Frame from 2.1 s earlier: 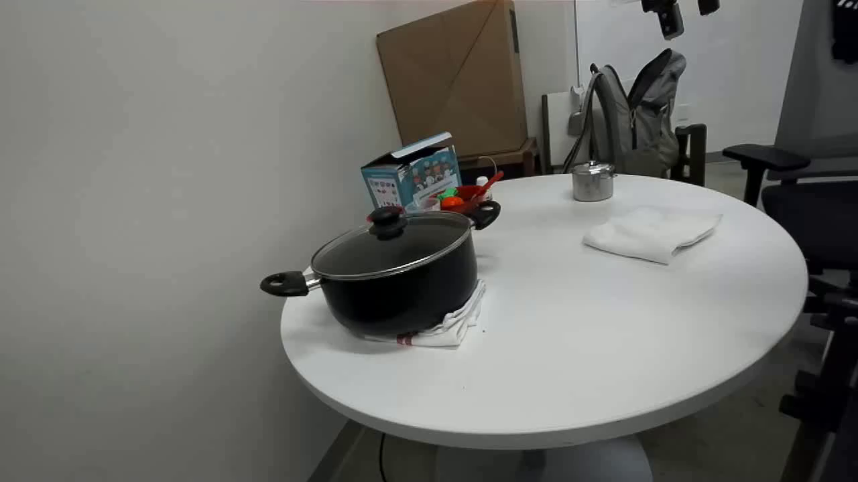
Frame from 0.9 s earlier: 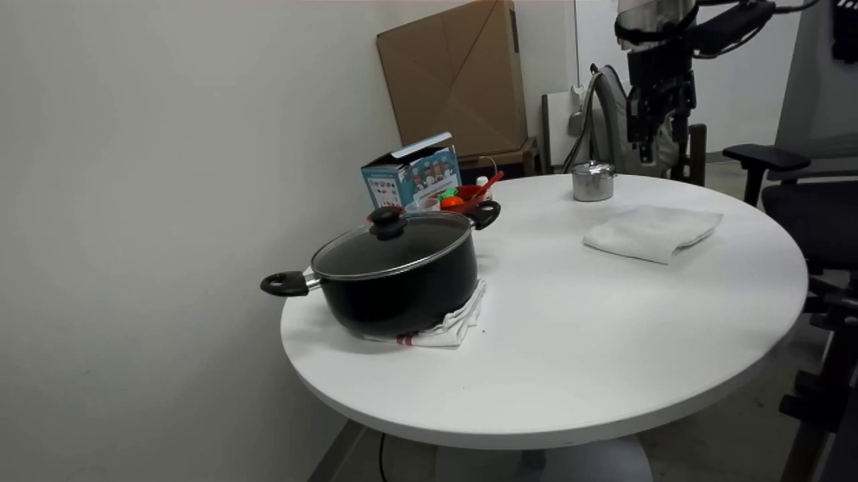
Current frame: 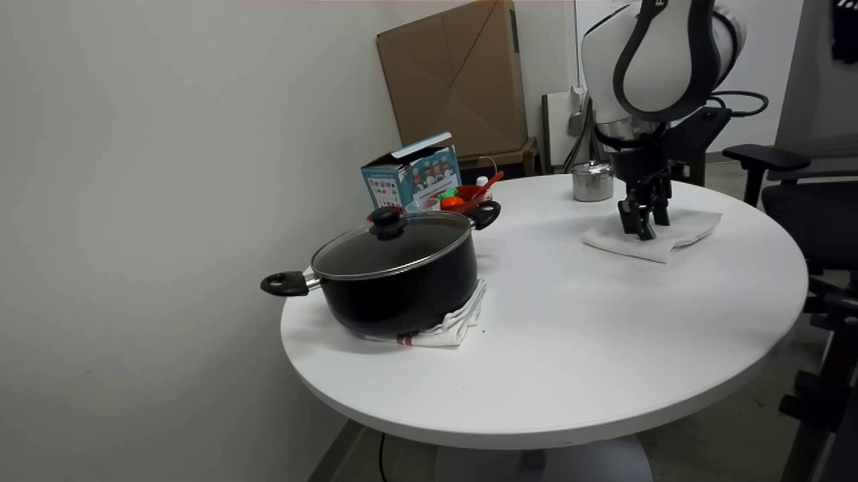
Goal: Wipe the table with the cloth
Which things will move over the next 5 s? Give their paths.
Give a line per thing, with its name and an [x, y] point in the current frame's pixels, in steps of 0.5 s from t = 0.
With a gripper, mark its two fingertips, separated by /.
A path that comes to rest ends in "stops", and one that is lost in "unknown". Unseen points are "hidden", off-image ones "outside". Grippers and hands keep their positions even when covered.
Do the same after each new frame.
white cloth with red stripes: [652, 233] [649, 232] [646, 236] [647, 273] [648, 319] [639, 310] [646, 239] [696, 192] [712, 195] [678, 217] [677, 253]
gripper: [662, 225]/[649, 243] [653, 230]/[650, 233] [652, 232]/[650, 235] [646, 262]/[646, 265] [651, 319]/[654, 324] [633, 311]/[635, 316] [646, 232]/[645, 235] [704, 178]/[701, 180] [719, 194]/[716, 196] [684, 216]/[683, 218] [681, 250]/[681, 254]

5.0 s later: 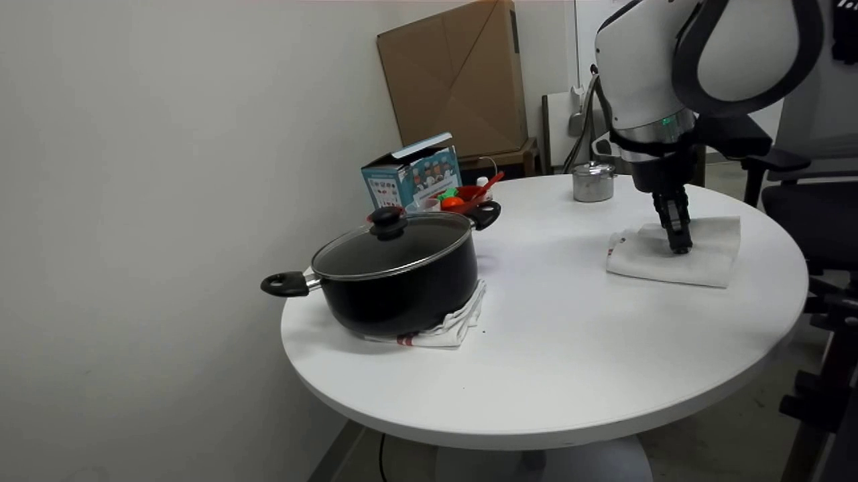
white cloth with red stripes: [677, 253] [703, 313] [674, 327] [604, 298] [551, 277] [561, 241] [587, 227] [613, 225] [639, 224] [656, 268] [671, 329]
gripper: [681, 250]/[681, 254] [705, 307]/[709, 312] [676, 320]/[679, 326] [606, 292]/[607, 297] [558, 273]/[557, 278] [561, 240]/[559, 243] [619, 207]/[617, 210] [639, 203]/[637, 205] [649, 216]/[648, 219] [653, 248]/[654, 251] [664, 306]/[669, 311]

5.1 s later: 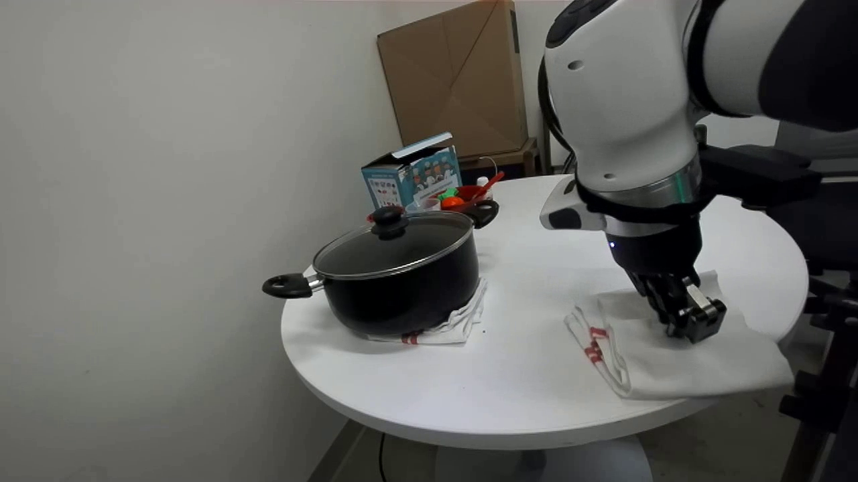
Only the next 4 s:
white cloth with red stripes: [674, 345] [683, 439] [672, 443] [670, 441] [688, 430] [634, 336] [586, 253] [581, 237] [581, 237]
gripper: [670, 329]/[676, 334] [691, 429]/[700, 438] [682, 445]/[688, 454] [681, 446]/[685, 455] [693, 434]/[695, 443] [670, 363]/[671, 371] [578, 179]/[575, 183] [578, 102]/[564, 120] [583, 121]/[564, 144]

